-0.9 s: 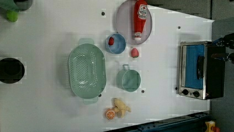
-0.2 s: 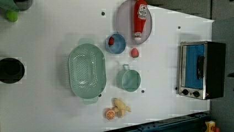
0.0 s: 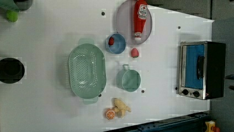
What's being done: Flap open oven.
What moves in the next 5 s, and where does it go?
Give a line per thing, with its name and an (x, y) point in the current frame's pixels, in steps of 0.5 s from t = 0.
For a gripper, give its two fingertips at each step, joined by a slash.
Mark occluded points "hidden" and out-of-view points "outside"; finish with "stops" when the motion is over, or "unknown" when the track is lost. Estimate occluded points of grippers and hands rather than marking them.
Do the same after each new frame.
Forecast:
blue oven door with black handle: (194, 67) (194, 67) (194, 67) (194, 67) (194, 67) (194, 67) (194, 67) (191, 67) (184, 66) (176, 66) (174, 66)
robot gripper: (224, 77)/(229, 87) (220, 79)/(222, 81) (225, 74)/(226, 76) (216, 71)/(217, 73) (205, 69)/(206, 71) (201, 69)/(202, 71) (200, 68)/(201, 70) (193, 68)/(194, 69) (180, 67)/(181, 69) (171, 67)/(171, 69) (168, 67)/(169, 69)

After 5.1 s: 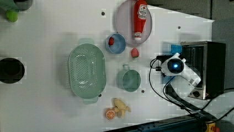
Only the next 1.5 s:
robot gripper: (169, 67)/(169, 69) (179, 61)/(179, 63) (194, 67)/(195, 70) (210, 73)/(212, 77)

